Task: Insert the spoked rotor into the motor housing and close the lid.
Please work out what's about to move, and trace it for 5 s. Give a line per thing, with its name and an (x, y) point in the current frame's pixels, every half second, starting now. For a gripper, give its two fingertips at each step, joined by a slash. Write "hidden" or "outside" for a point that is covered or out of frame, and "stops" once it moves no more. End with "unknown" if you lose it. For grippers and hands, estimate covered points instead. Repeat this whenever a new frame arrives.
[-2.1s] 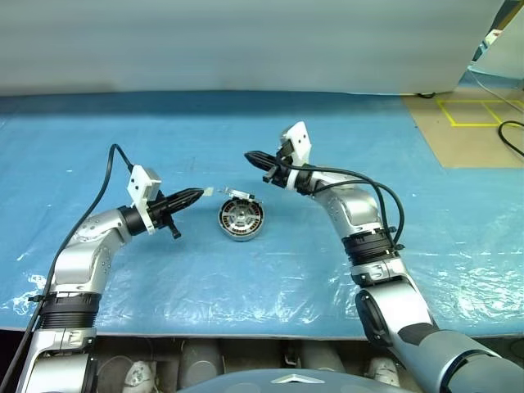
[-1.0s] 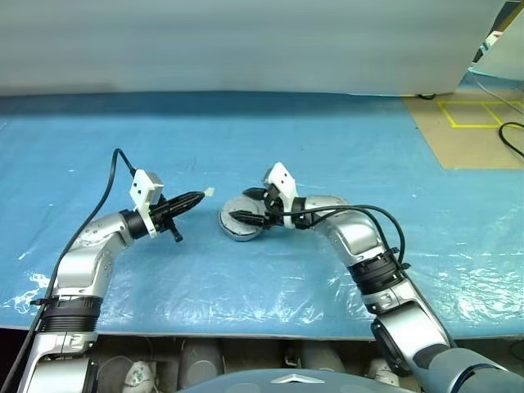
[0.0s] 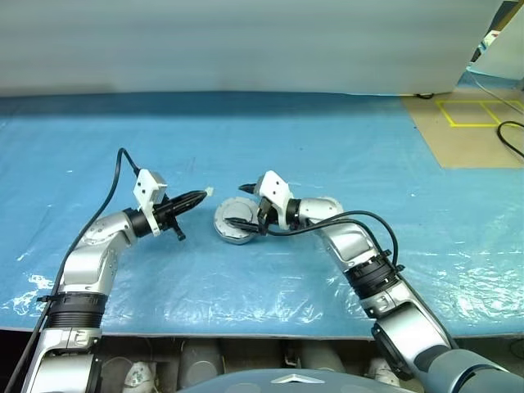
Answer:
round grey motor housing with lid: (237, 220) (237, 217) (236, 214) (232, 213) (235, 210) (236, 209) (238, 207) (240, 207) (240, 207) (238, 206) (233, 203)
left gripper: (206, 192)/(207, 194) (206, 192)/(207, 194) (206, 192)/(207, 194) (206, 197)/(207, 200) (214, 197)/(216, 200) (218, 197)/(219, 200) (220, 201)/(223, 204) (222, 202)/(224, 205) (221, 203)/(223, 205) (218, 200)/(220, 202) (210, 183)/(213, 185)
right gripper: (224, 219)/(238, 188) (225, 222)/(235, 196) (222, 216)/(234, 194) (217, 215)/(231, 193) (219, 213)/(232, 191) (220, 211)/(235, 189) (222, 209)/(242, 185) (233, 197)/(253, 183) (240, 192)/(255, 193) (237, 186)/(243, 198) (239, 187)/(245, 198)

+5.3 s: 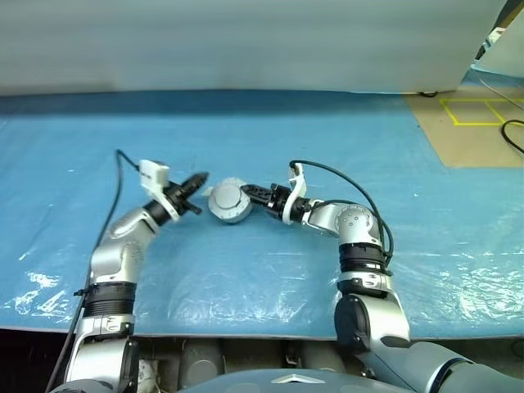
round grey motor housing with lid: (230, 201) (246, 156) (242, 155) (231, 164) (227, 166) (232, 162) (161, 159) (140, 169) (119, 180) (125, 177) (124, 178)
left gripper: (206, 173)/(209, 174) (203, 166)/(206, 162) (222, 169)/(224, 160) (224, 170)/(227, 159) (224, 170)/(227, 159) (225, 165)/(228, 155) (161, 160)/(157, 150) (136, 178)/(120, 167) (112, 195)/(84, 183) (158, 180)/(158, 181) (208, 174)/(231, 195)
right gripper: (241, 188)/(246, 199) (260, 148)/(261, 159) (256, 147)/(258, 158) (246, 155)/(249, 166) (242, 157)/(245, 169) (247, 138)/(251, 160) (250, 133)/(252, 153) (246, 140)/(251, 156) (243, 146)/(249, 159) (249, 171)/(262, 165) (260, 191)/(281, 172)

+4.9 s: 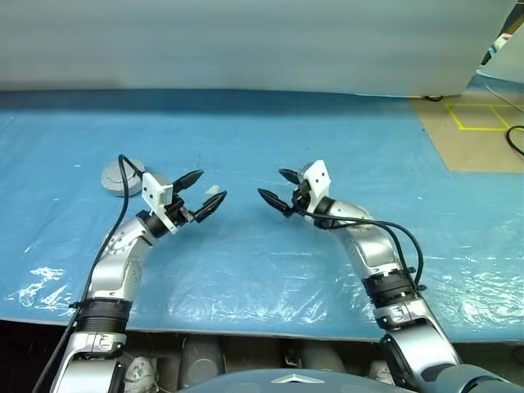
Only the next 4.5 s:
left gripper: (204, 171)/(227, 192) (212, 184)/(233, 207) (213, 190)/(235, 212) (217, 188)/(239, 211) (221, 184)/(244, 207) (223, 183)/(246, 206) (223, 183)/(246, 206) stops
right gripper: (258, 189)/(278, 170) (266, 192)/(290, 173) (269, 192)/(293, 172) (267, 193)/(291, 172) (265, 194)/(287, 172) (263, 195)/(285, 172) stops

